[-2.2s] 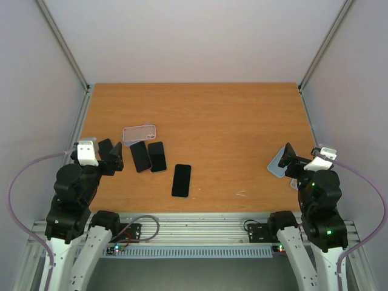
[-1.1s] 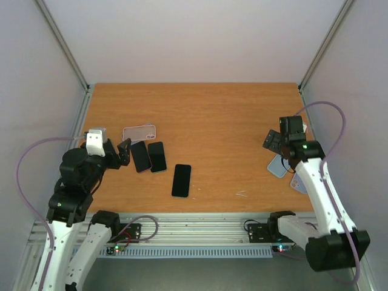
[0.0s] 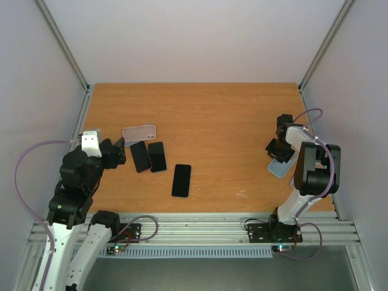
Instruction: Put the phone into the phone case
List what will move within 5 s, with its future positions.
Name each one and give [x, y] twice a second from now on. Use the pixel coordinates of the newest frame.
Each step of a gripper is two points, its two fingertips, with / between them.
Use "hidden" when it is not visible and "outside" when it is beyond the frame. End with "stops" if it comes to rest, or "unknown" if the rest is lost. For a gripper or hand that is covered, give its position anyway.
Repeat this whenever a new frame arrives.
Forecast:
light blue phone case: [282, 162] [276, 161] [255, 156] [225, 159] [213, 165] [209, 166] stops
robot's left gripper: [96, 139]/[122, 138] [96, 139]/[123, 138] [99, 139]/[125, 138] [100, 139]/[126, 139] [108, 139]/[132, 138] [129, 143]/[149, 140] [152, 158]/[174, 161] [165, 164]/[186, 172] [168, 172]/[189, 179] [170, 175]/[191, 178] [174, 176]/[193, 179]
robot's right gripper: [273, 158]/[277, 159] [272, 158]/[272, 158] [244, 155]/[244, 155] [212, 160]/[212, 160] [203, 168]/[203, 168] [196, 171]/[201, 168] [202, 168]/[215, 160] [217, 166]/[236, 158] [221, 168]/[240, 161] stops

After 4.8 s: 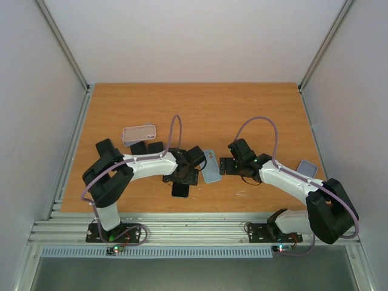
black phone: [181, 181] [183, 181] [178, 175] [181, 166] [184, 165] [186, 164] [195, 162] [208, 161] [208, 163] [206, 163] [202, 164]
robot's left gripper: [171, 176]/[192, 180] [176, 177]/[192, 179] [170, 171]/[187, 170] [173, 164]/[188, 159] [177, 163]/[191, 157] [180, 163]/[194, 157] [175, 157]/[193, 151] [175, 159]/[192, 152] [184, 161]/[201, 155] [190, 165]/[207, 158] [191, 165]/[207, 159]
robot's right gripper: [221, 169]/[240, 162] [220, 169]/[240, 163] [212, 169]/[230, 162] [197, 169]/[209, 163] [190, 172]/[197, 168] [189, 169]/[190, 169] [194, 168]/[195, 168] [212, 163]/[213, 163] [211, 166]/[212, 165] [209, 167]/[210, 167] [203, 168]/[204, 168]

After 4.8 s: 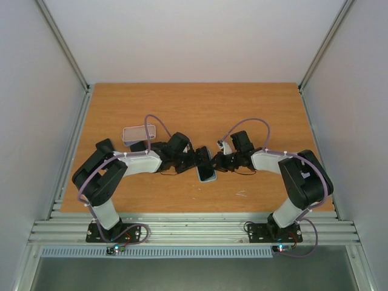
light blue phone case: [205, 165] [197, 166] [200, 170] [202, 173] [204, 174] [203, 174] stops
black phone: [205, 164] [197, 165] [200, 170] [202, 173] [204, 173] [203, 173] stops
robot's left gripper: [191, 165]/[207, 159] [189, 166]/[204, 159] [187, 168]/[203, 162] [184, 169]/[200, 163] [186, 173]/[202, 168] [190, 178]/[204, 174] [192, 179]/[203, 176] [185, 178]/[195, 173] [182, 168]/[193, 163] [187, 161]/[198, 159] [187, 163]/[197, 162]
robot's right gripper: [206, 167]/[207, 167] [198, 169]/[198, 169] [198, 175]/[201, 175] [202, 178]/[209, 176] [210, 180]/[216, 177] [211, 181]/[213, 180] [207, 183]/[208, 182] [207, 184]/[210, 182] [207, 176]/[211, 172] [207, 159]/[212, 157] [207, 160]/[209, 159]

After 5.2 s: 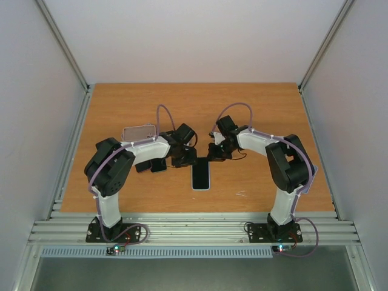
light blue phone case: [201, 174] [201, 174] [201, 174] [201, 174] [201, 174] [202, 174] [212, 168] [236, 150] [240, 144] stops
black phone: [201, 173] [201, 173] [201, 173] [201, 173] [201, 173] [202, 173] [212, 168] [236, 150] [240, 144] stops
robot's left gripper: [188, 164]/[198, 162] [189, 164]/[199, 163] [178, 167]/[190, 164] [161, 161]/[179, 157] [142, 162]/[164, 158] stops
robot's right gripper: [207, 160]/[208, 159] [208, 161]/[209, 160] [209, 162]/[214, 158] [194, 171]/[211, 159] [192, 175]/[211, 165] [190, 175]/[207, 166] [205, 168]/[220, 161] [228, 149]/[243, 143] [231, 144]/[245, 138] [232, 143]/[250, 136] [271, 148]/[293, 152]

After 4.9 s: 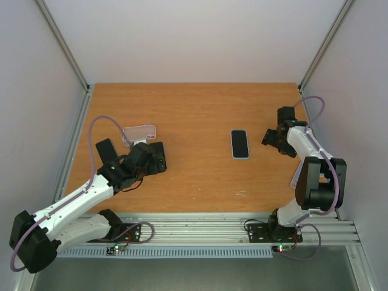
lavender phone case: [304, 176] [304, 176] [302, 176] [291, 172] [269, 162] [232, 154] [206, 166] [190, 172] [187, 170] [184, 166] [185, 155]
robot's left gripper: [141, 162]/[163, 158] [142, 163]/[165, 160] [143, 164]/[166, 161] [143, 164]/[165, 161] [144, 162]/[166, 159] [146, 162]/[166, 156] [155, 165]/[172, 157] [167, 165]/[178, 159] [175, 161]/[175, 161] [169, 157]/[169, 157] [167, 151]/[168, 151]
robot's right gripper: [266, 146]/[288, 148] [287, 160]/[306, 169] [292, 166]/[298, 169] [290, 164]/[290, 164] [271, 153]/[271, 153] [222, 150]/[222, 150] [193, 169]/[193, 169] [184, 178]/[184, 178] [181, 179]/[181, 179] [187, 163]/[195, 147] [198, 159]/[215, 150]

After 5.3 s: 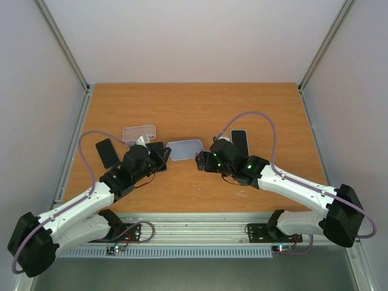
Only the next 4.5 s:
lavender phone case: [186, 150] [187, 149] [187, 146] [188, 145] [192, 147] [198, 158] [198, 164] stops
robot's left gripper: [169, 148]/[169, 148] [170, 149]/[170, 149] [171, 150]/[171, 150] [174, 157]/[175, 157] [166, 166]/[173, 159] [140, 164]/[160, 155] [132, 162]/[153, 155] [130, 163]/[150, 155] [130, 161]/[148, 151] [132, 160]/[146, 153]
robot's right gripper: [196, 161]/[213, 156] [188, 156]/[202, 154] [190, 148]/[199, 149] [194, 143]/[197, 144] [200, 143]/[201, 143] [203, 151]/[204, 151] [201, 159]/[201, 159] [199, 157]/[207, 154] [202, 160]/[216, 153] [202, 159]/[216, 152]

